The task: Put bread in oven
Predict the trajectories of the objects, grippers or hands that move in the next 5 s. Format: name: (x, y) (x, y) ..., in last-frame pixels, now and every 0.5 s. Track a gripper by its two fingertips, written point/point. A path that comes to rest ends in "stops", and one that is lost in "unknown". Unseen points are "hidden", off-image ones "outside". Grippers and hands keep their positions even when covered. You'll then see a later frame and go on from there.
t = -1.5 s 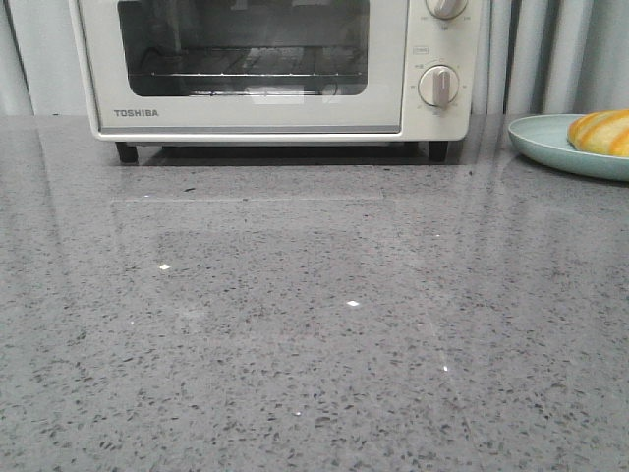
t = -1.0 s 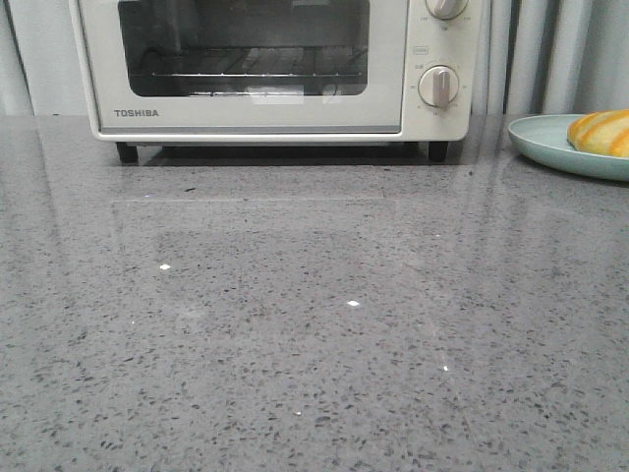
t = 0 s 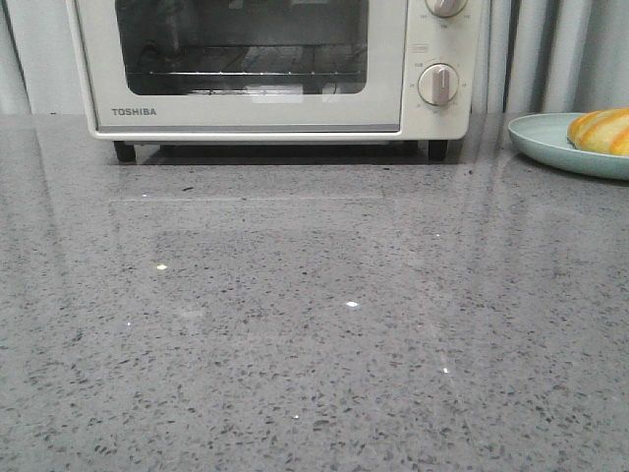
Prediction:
toaster oven door with glass window: (245, 61) (245, 61) (245, 61) (245, 61) (245, 61) (240, 61) (235, 83) (227, 169) stops
left gripper: outside outside outside outside outside outside (154, 59)/(165, 32) (118, 184)/(134, 123) (67, 17)/(79, 4) outside outside

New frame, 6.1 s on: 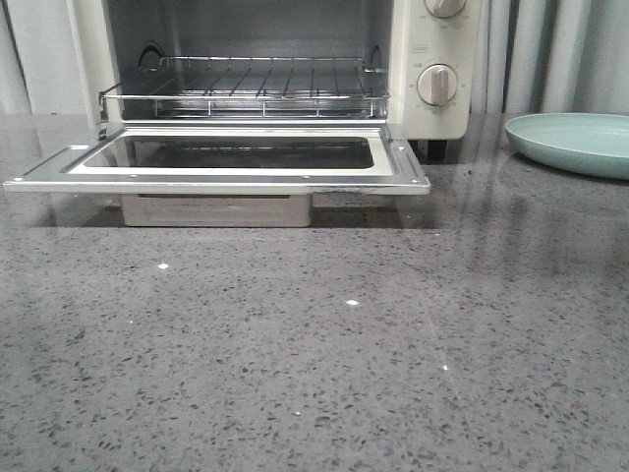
golden croissant bread: hidden hidden (245, 23) (250, 53) (250, 61) stops
right gripper: outside outside (279, 57)/(303, 36) (264, 81)/(325, 54) outside outside outside outside outside outside outside

